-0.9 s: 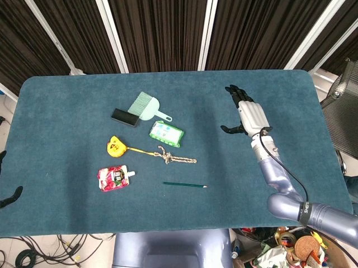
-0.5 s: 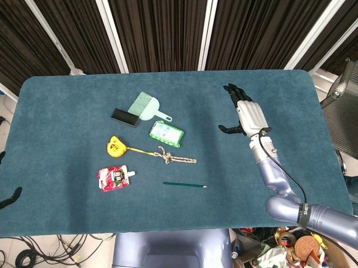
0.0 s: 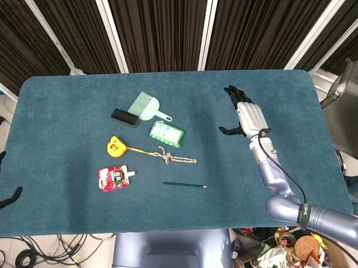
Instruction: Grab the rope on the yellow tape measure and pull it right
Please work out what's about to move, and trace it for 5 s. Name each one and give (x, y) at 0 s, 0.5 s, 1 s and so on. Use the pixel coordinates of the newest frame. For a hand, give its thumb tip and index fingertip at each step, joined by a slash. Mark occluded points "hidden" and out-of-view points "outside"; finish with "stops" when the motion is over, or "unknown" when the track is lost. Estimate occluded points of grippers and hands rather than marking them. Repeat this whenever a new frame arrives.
yellow tape measure: (116, 147) (116, 147) (116, 147) (116, 147) (116, 147) (116, 147) (116, 147) (127, 150) (160, 157) (210, 159) (248, 156)
beige knotted rope: (173, 157) (173, 157) (173, 157) (173, 157) (173, 157) (173, 157) (173, 156) (186, 152) (220, 146) (269, 141) (308, 136)
right robot hand: (220, 128)/(224, 89) (214, 152)/(215, 116) (204, 161)/(203, 140) (198, 167)/(196, 156) (196, 166)/(195, 159) (194, 163)/(194, 159) (194, 161)/(195, 158) (207, 155)/(209, 151) (243, 145)/(244, 141) (293, 135)/(295, 132) (333, 130)/(336, 127)

